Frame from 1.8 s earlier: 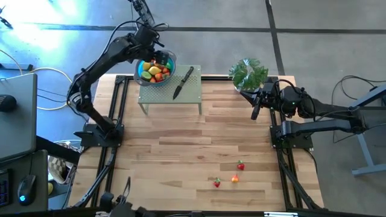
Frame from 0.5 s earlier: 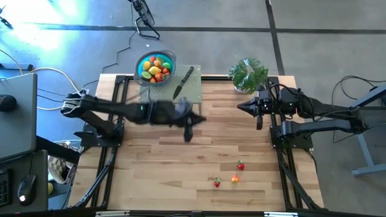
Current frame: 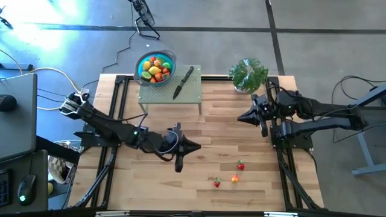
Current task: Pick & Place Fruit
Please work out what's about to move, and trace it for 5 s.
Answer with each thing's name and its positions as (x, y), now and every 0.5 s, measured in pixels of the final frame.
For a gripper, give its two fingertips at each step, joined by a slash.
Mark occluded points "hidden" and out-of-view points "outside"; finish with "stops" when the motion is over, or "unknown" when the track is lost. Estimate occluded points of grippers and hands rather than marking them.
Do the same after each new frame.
red strawberry: (241, 165) (241, 165) (241, 165) (241, 165) hidden hidden hidden hidden hidden hidden (230, 153)
robot's left gripper: (201, 146)/(201, 147) (200, 151)/(200, 152) (200, 152)/(200, 152) (199, 152)/(199, 153) (198, 152)/(199, 153) (198, 152)/(198, 153) (198, 152)/(198, 153) (198, 152)/(198, 153) (198, 152)/(198, 153) (197, 146)/(198, 147) (194, 134)/(194, 134)
robot's right gripper: (237, 119)/(237, 119) (239, 140)/(239, 140) (243, 147)/(243, 147) (242, 154)/(246, 147) (242, 163)/(250, 154) (239, 169)/(246, 160) (238, 169)/(245, 161) (238, 170)/(244, 163) (240, 168)/(244, 164) (240, 170)/(242, 166) (227, 158)/(229, 154)

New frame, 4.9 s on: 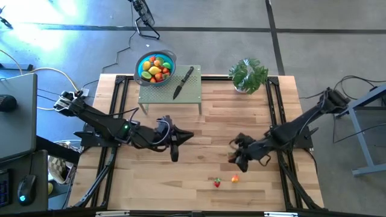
red strawberry: (232, 156) (224, 140) (221, 132) (219, 130) stops
robot's left gripper: (194, 135)/(194, 135) (195, 130)/(196, 130) (200, 120)/(202, 126) (207, 114)/(208, 122) (216, 119)/(216, 127) (221, 123)/(221, 131) (220, 123)/(220, 132) (220, 126)/(220, 130) (223, 127)/(223, 130) stops
robot's right gripper: (230, 162)/(231, 158) (219, 144)/(220, 140) (219, 136)/(219, 131) (216, 133)/(217, 128) (214, 134)/(214, 129) (214, 135)/(214, 129) (214, 134)/(214, 129) (214, 134)/(214, 129) (214, 135)/(214, 130) (214, 134)/(214, 129) (214, 139)/(214, 129)

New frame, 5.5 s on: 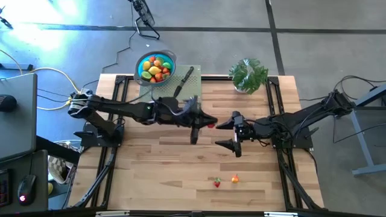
red strawberry: (211, 124) (196, 95) (181, 69) (171, 62) (163, 58) hidden hidden (164, 60) hidden hidden (164, 60)
robot's left gripper: (218, 120)/(218, 120) (201, 87)/(201, 87) (185, 63)/(185, 63) (166, 52)/(166, 52) (159, 49)/(159, 49) (164, 51)/(164, 51) (164, 52)/(165, 52) (163, 46)/(166, 47) (169, 51)/(171, 52) (191, 72)/(191, 72) (202, 102)/(202, 102)
robot's right gripper: (215, 142)/(216, 128) (213, 132)/(215, 119) (213, 114)/(217, 104) (214, 102)/(218, 94) (214, 91)/(220, 84) (216, 85)/(222, 79) (216, 85)/(222, 79) (216, 85)/(222, 79) (216, 86)/(222, 79) (218, 95)/(221, 88) (230, 107)/(230, 103)

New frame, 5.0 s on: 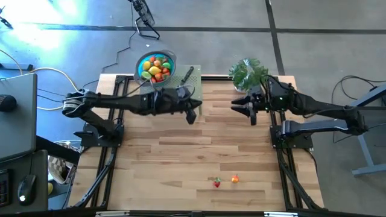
robot's left gripper: (202, 102)/(202, 102) (201, 129)/(201, 129) (197, 144)/(197, 144) (198, 144)/(198, 144) (198, 143)/(198, 143) (196, 142)/(196, 142) (188, 134)/(188, 134) (185, 131)/(185, 131) stops
robot's right gripper: (230, 107)/(230, 103) (230, 126)/(230, 125) (232, 154)/(232, 154) (235, 170)/(235, 170) (236, 169)/(236, 169) (239, 179)/(237, 173) (239, 181)/(235, 169) (236, 183)/(233, 171) (234, 183)/(232, 171) (235, 185)/(232, 173) (236, 184)/(233, 174)

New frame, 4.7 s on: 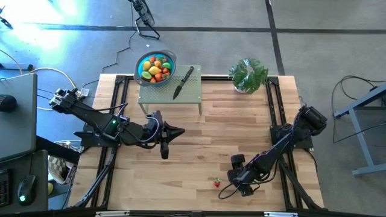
small yellow-orange fruit: hidden hidden hidden (230, 160) (226, 149) (219, 140) (214, 131) (210, 122) (208, 118) (207, 120) (206, 122)
robot's left gripper: (185, 131)/(185, 131) (185, 131)/(185, 131) (185, 131)/(185, 131) (185, 131)/(185, 131) (185, 130)/(185, 130) (176, 122)/(176, 124) (163, 114)/(165, 120) (167, 112)/(170, 116) (182, 115)/(182, 116) (187, 111)/(188, 113) (194, 114)/(195, 116)
robot's right gripper: (236, 185)/(233, 173) (236, 183)/(234, 176) (237, 184)/(235, 179) (234, 170)/(233, 165) (226, 153)/(226, 149) (218, 142)/(218, 138) (211, 131)/(212, 127) (209, 119)/(210, 114) (204, 125)/(204, 120) stops

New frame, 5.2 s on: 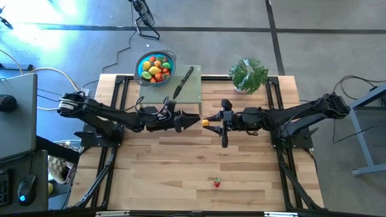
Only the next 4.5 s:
robot's left gripper: (200, 116)/(200, 119) (206, 118)/(207, 122) (207, 121)/(208, 124) (209, 122)/(210, 124) (209, 118)/(210, 122) (211, 119)/(212, 122) (211, 120)/(212, 124) stops

